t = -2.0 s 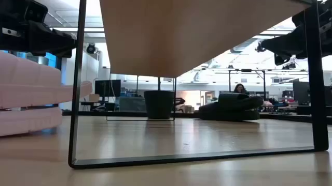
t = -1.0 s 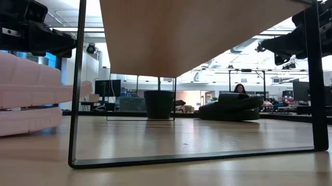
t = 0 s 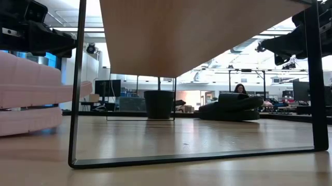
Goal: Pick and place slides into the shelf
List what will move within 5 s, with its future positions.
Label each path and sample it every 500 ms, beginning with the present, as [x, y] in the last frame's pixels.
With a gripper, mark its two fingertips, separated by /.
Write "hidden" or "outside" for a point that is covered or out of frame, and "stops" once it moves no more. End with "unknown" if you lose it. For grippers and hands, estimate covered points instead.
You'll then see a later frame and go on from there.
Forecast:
robot's left gripper: [82, 42]/[77, 41] [82, 42]/[77, 41] [82, 42]/[77, 41] [82, 42]/[77, 41] [82, 36]/[78, 32] [86, 27]/[82, 22] [88, 31]/[86, 27] stops
robot's right gripper: [257, 51]/[257, 51] [257, 51]/[257, 51] [257, 51]/[257, 51] [257, 50]/[257, 51] [257, 16]/[257, 16] outside [254, 3]/[254, 3] [252, 35]/[252, 35] [242, 64]/[242, 64] [236, 72]/[239, 75] [238, 72]/[242, 78]

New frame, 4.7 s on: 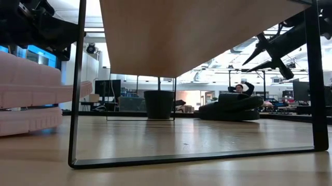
pair of black slides: [231, 107] [231, 107] [231, 107] [231, 107] [231, 107] [231, 107] [230, 107] [230, 107] [231, 103] [233, 87] [234, 61]
robot's left gripper: [87, 32]/[84, 28] [87, 33]/[84, 29] [87, 34]/[84, 30] [87, 34]/[84, 30] [87, 39]/[84, 35] [87, 39]/[84, 35] [87, 39]/[84, 35] [87, 39]/[84, 35] stops
robot's right gripper: [238, 69]/[242, 75] [237, 75]/[241, 80] [237, 82]/[241, 87] [236, 88]/[241, 93] [235, 93]/[240, 98] [229, 96]/[234, 101] [229, 98]/[231, 99] [231, 98]/[231, 99] [229, 93]/[229, 93] [231, 76]/[231, 76] [236, 49]/[236, 49]

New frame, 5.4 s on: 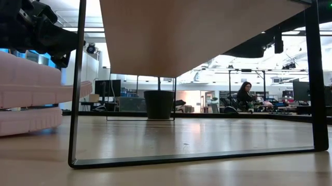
pair of black slides: [233, 47] [232, 41] [225, 43] hidden hidden hidden hidden hidden [143, 37] [143, 42] [144, 47]
robot's right gripper: [240, 32]/[240, 33] [241, 23]/[241, 23] [237, 27]/[237, 27] [224, 21]/[224, 21] [209, 23]/[209, 23] [195, 25]/[195, 25] [186, 27]/[186, 27] [175, 29]/[175, 29] [169, 32]/[169, 32] [169, 36]/[169, 36] [169, 39]/[169, 39]

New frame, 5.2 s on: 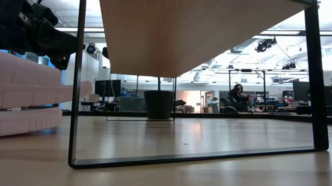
pair of black slides: [144, 49] [144, 49] [144, 49] [145, 48] [146, 49] hidden hidden hidden [157, 57] stops
robot's right gripper: [169, 39]/[169, 39] [169, 36]/[169, 41] [168, 35]/[169, 40] [169, 34]/[170, 42] [168, 33]/[170, 40] [169, 30]/[170, 38] [169, 34]/[170, 42] [171, 36]/[173, 43] [172, 40]/[175, 47] [171, 41]/[174, 49] [174, 37]/[178, 47]

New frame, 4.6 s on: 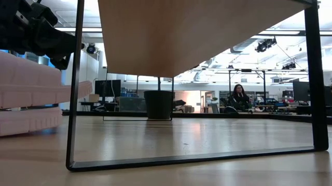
robot's left gripper: [85, 44]/[82, 40] [85, 45]/[82, 40] [85, 45]/[82, 40] [89, 30]/[88, 25] [90, 25]/[89, 20] [96, 19]/[94, 14] [122, 8]/[122, 5] [140, 36]/[140, 35] [138, 48]/[137, 46] [139, 50]/[139, 49] [139, 49]/[139, 49]
robot's right gripper: [171, 39]/[174, 47] [174, 36]/[178, 47] [169, 27]/[173, 39] [168, 25]/[172, 37] [167, 25]/[171, 38] [167, 25]/[171, 38] [167, 25]/[171, 38] [167, 24]/[170, 36] [166, 24]/[170, 37] [167, 28]/[171, 40] [167, 30]/[172, 42]

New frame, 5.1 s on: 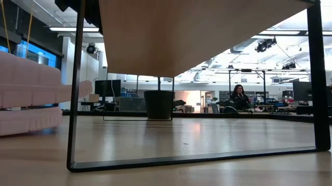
robot's left gripper: [139, 49]/[139, 49] [138, 50]/[138, 50] [138, 51]/[138, 51] [139, 50]/[139, 50] [138, 45]/[138, 45] [131, 24]/[131, 24] [100, 8]/[100, 8] [83, 4]/[83, 4] [84, 18]/[84, 18] [81, 20]/[81, 20] [80, 21]/[80, 21]
robot's right gripper: [167, 31]/[172, 42] [169, 30]/[173, 42] [173, 29]/[177, 40] [177, 30]/[182, 41] [186, 19]/[190, 30] [190, 23]/[193, 33] [199, 17]/[201, 25] [220, 16]/[220, 16] [240, 20]/[240, 20] [254, 25]/[254, 25] [285, 11]/[285, 11]

